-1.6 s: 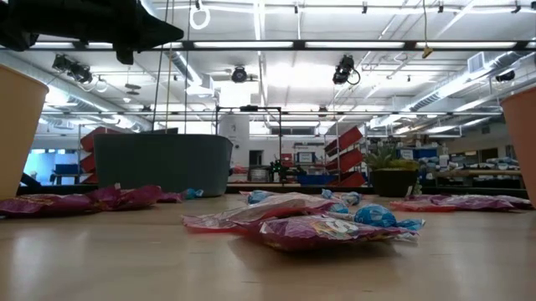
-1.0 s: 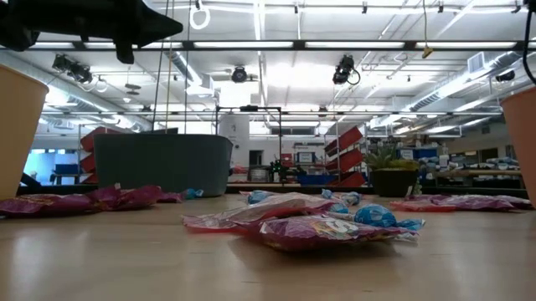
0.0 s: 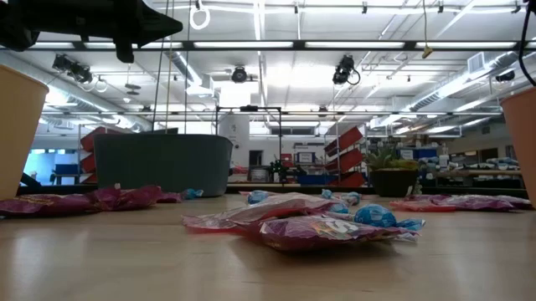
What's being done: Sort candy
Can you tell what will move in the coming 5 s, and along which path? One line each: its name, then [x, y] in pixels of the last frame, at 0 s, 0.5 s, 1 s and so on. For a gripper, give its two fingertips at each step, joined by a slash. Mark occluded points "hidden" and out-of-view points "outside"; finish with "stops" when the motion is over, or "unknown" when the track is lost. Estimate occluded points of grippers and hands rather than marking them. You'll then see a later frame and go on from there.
robot's right gripper: outside outside outside outside outside [492, 8]/[486, 17] outside [316, 34]/[314, 38] [315, 126]/[312, 128] [336, 191]/[328, 185] [346, 218]/[337, 209]

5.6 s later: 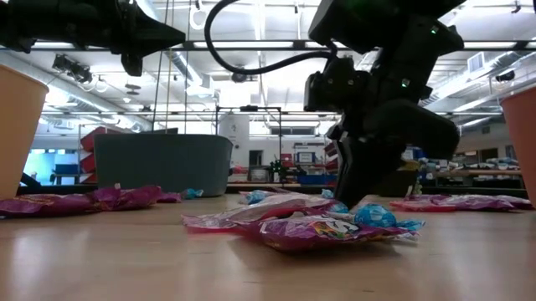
purple Skittles packet: [317, 199] [319, 199] [325, 201] [325, 201] [325, 201] [324, 200] [321, 197] [317, 196] [323, 172] [349, 133] [399, 97]
robot's right gripper: [343, 220]/[342, 219] [346, 205]/[346, 205] [342, 152]/[342, 152] [322, 163]/[317, 162] [332, 192]/[322, 186] [348, 213]/[338, 205] [347, 218]/[341, 214] [334, 212]/[334, 212] [342, 184]/[342, 184] [369, 114]/[369, 114] [422, 51]/[422, 51]

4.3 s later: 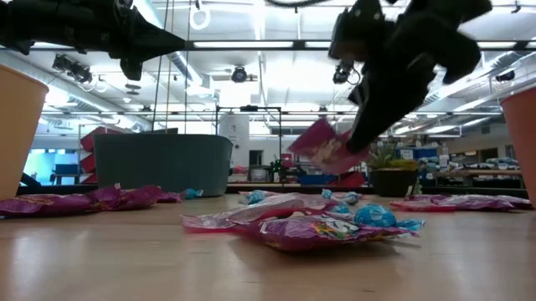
purple Skittles packet: [329, 147] [379, 111] [429, 76] [479, 40] [515, 25] hidden hidden hidden hidden hidden hidden
robot's right gripper: [354, 147]/[354, 147] [398, 70]/[398, 70] [453, 41]/[453, 41] [528, 21]/[528, 21] outside outside outside outside outside outside outside

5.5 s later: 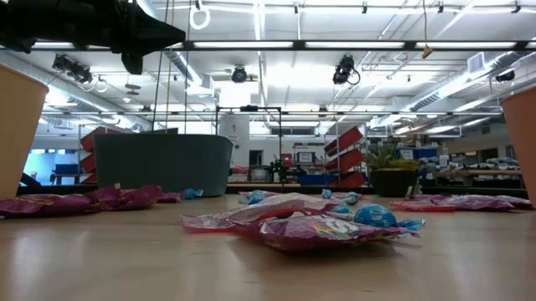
robot's right gripper: outside outside outside outside outside outside outside [480, 27]/[479, 31] [396, 52]/[398, 55] [377, 115]/[380, 118] [395, 155]/[398, 156]

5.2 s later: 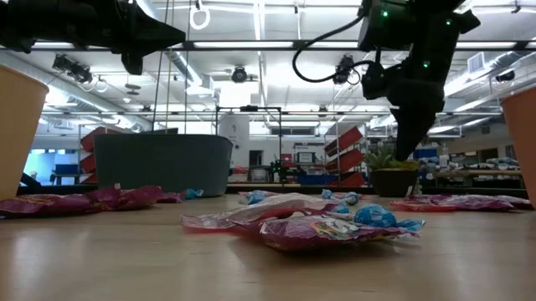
purple Skittles packet: [428, 201] [428, 201] [428, 201] [428, 201] [427, 201] [416, 198] [410, 196] [398, 176] [397, 112] [477, 1] hidden
red candy packet: [422, 207] [422, 207] [422, 207] [422, 207] [423, 206] [418, 205] [412, 206] stops
robot's right gripper: [400, 162]/[401, 162] [406, 170]/[404, 169] [403, 169]/[400, 167] [400, 169]/[404, 168] [409, 202]/[418, 199] [387, 203]/[394, 202] [390, 202]/[390, 202] [380, 173]/[380, 173] [370, 112]/[370, 112] outside outside

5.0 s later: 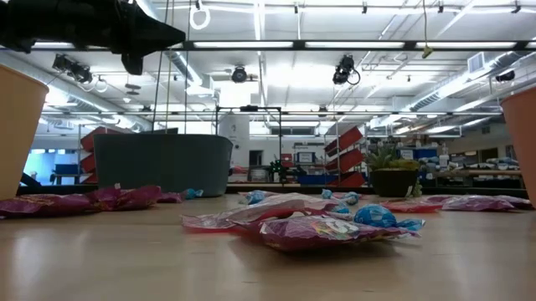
robot's right gripper: outside outside outside outside outside outside outside [516, 10]/[501, 27] [419, 81]/[416, 85] [397, 103]/[396, 105] [408, 104]/[407, 105]

